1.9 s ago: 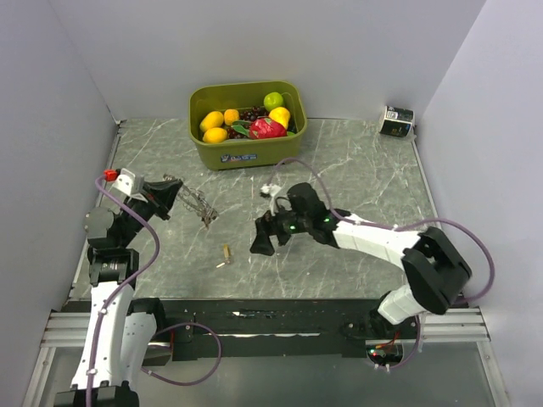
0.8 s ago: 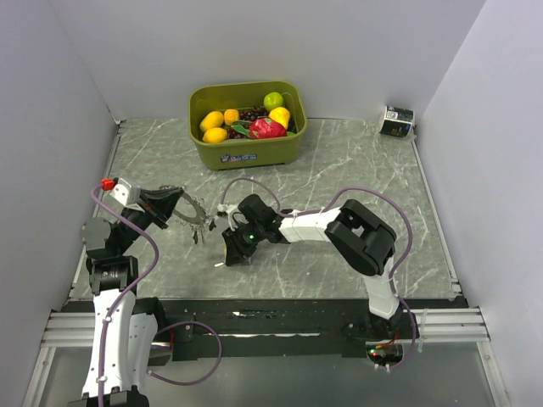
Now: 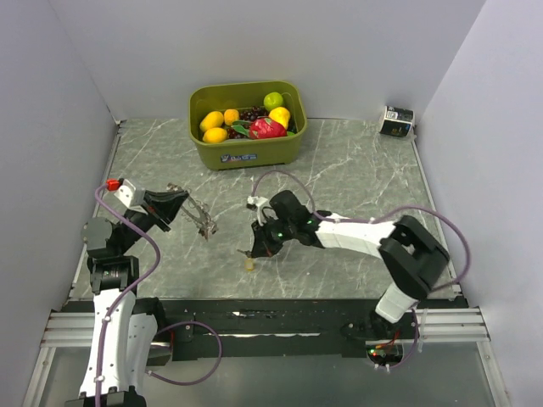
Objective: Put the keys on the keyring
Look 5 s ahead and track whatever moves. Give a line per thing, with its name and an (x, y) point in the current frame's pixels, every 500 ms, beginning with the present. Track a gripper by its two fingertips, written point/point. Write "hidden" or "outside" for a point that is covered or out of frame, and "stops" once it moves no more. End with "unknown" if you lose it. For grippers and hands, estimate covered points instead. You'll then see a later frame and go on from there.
large metal keyring with keys: (194, 211) (198, 216) (200, 217) stops
key with yellow tag: (249, 260) (270, 262) (270, 261) (270, 260) (269, 256) (271, 253) (275, 250) (276, 250) hidden (270, 248) (271, 248)
robot's right gripper: (252, 256)/(252, 256) (267, 259)/(281, 247) (272, 255)/(286, 244) (275, 263)/(285, 256) (269, 261)/(275, 256) (275, 257)/(275, 257) (279, 250)/(294, 244) (279, 254)/(287, 250) (275, 252)/(284, 247) (277, 252)/(278, 251) (279, 251)/(279, 251)

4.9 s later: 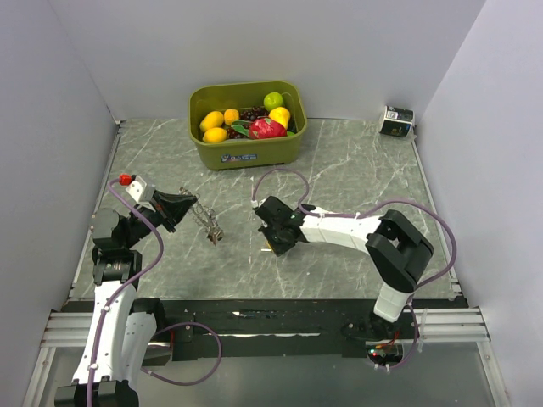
large metal keyring with keys: (204, 217) (204, 218) (214, 228) (223, 238) (234, 250) (240, 259) stops
key with yellow tag: (270, 248) (276, 249) (277, 249) (278, 248) (276, 249) (268, 250) (259, 251) (253, 255) (247, 256) stops
robot's left gripper: (195, 197)/(195, 197) (196, 199)/(196, 199) (210, 209)/(210, 209) (224, 226)/(224, 226) (230, 237)/(230, 237) (236, 245)/(236, 245) (239, 250)/(239, 250) stops
robot's right gripper: (279, 251)/(279, 251) (277, 243)/(277, 243) (280, 237)/(280, 237) (281, 243)/(281, 243) (279, 242)/(279, 242) (267, 241)/(267, 241) (259, 246)/(259, 246) (252, 250)/(252, 250) (246, 252)/(246, 252) (244, 247)/(244, 247) (243, 246)/(243, 246)

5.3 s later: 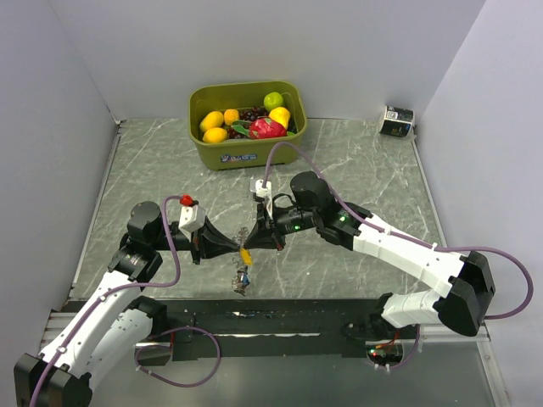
large metal keyring with keys: (242, 260) (242, 260) (242, 259) (241, 259) (248, 260) (263, 265) (277, 263) stops
key with yellow tag: (245, 255) (246, 256) (247, 256) (247, 257) (253, 260) (268, 264) (280, 262) stops
robot's left gripper: (239, 248)/(239, 248) (239, 247)/(239, 247) (239, 247)/(239, 247) (239, 247)/(239, 247) (239, 245)/(239, 245) (258, 249)/(258, 249) (281, 253)/(281, 253) stops
robot's right gripper: (244, 246)/(244, 246) (246, 246)/(246, 246) (246, 245)/(246, 245) (248, 247)/(248, 247) (254, 260)/(257, 235) (264, 258)/(265, 224) (282, 253)/(282, 229) (284, 259)/(284, 244) (283, 252)/(283, 250) stops

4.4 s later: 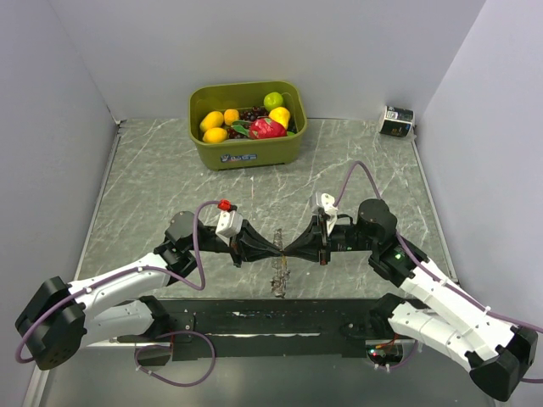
robot's left gripper: (282, 253)/(282, 253) (282, 254)/(282, 254) (281, 244)/(280, 258) (272, 231)/(273, 250) (269, 236)/(269, 251) (275, 242)/(274, 252) (276, 247)/(274, 256) (278, 249)/(277, 255) stops
robot's right gripper: (283, 251)/(283, 251) (282, 252)/(282, 252) (281, 249)/(281, 249) (280, 251)/(280, 251) (277, 255)/(277, 255) (277, 254)/(277, 254) (277, 253)/(277, 253) (278, 253)/(278, 253) (278, 252)/(278, 252) (279, 251)/(279, 251) (283, 242)/(286, 232)

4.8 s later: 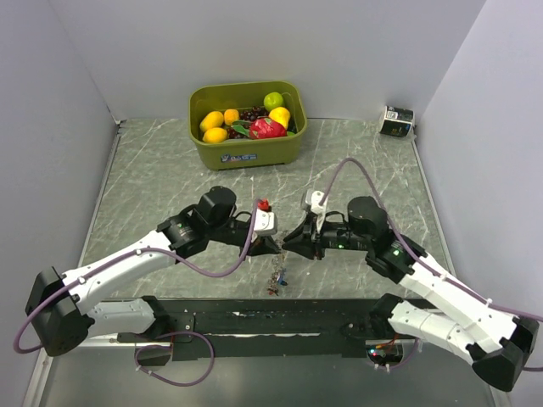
robot's right gripper: (282, 246)/(283, 240) (283, 245)/(288, 229) (284, 253)/(288, 230) (283, 254)/(287, 233) (283, 248)/(285, 237) (284, 245)/(284, 245) (284, 246)/(284, 246) (287, 262)/(286, 239) (280, 259)/(279, 242) (277, 251)/(277, 247) (276, 247)/(276, 247)

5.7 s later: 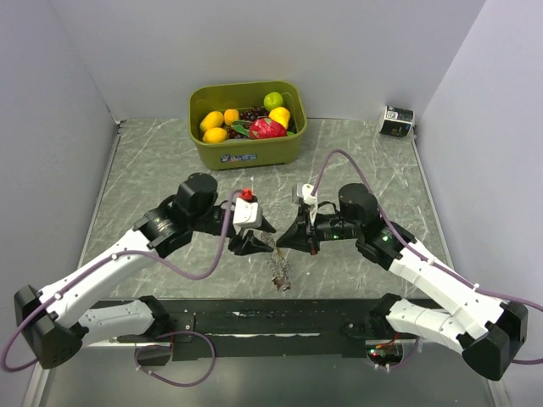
large metal keyring with keys: (277, 263) (275, 263) (275, 261) (277, 262) (278, 260) (281, 251) (280, 253) (279, 256) stops
robot's left gripper: (275, 232)/(273, 250) (276, 238)/(274, 250) (277, 243)/(276, 251) (277, 248)/(277, 248) (278, 248)/(278, 248) (280, 242)/(280, 242) (279, 239)/(279, 239) (279, 242)/(279, 242) stops
robot's right gripper: (276, 243)/(276, 243) (277, 245)/(277, 245) (277, 245)/(277, 245) (278, 245)/(278, 245) (277, 244)/(279, 235) (284, 240)/(289, 220) (286, 244)/(288, 224) (287, 240)/(288, 229) (285, 244)/(285, 235) (285, 242)/(285, 242) (285, 244)/(285, 244)

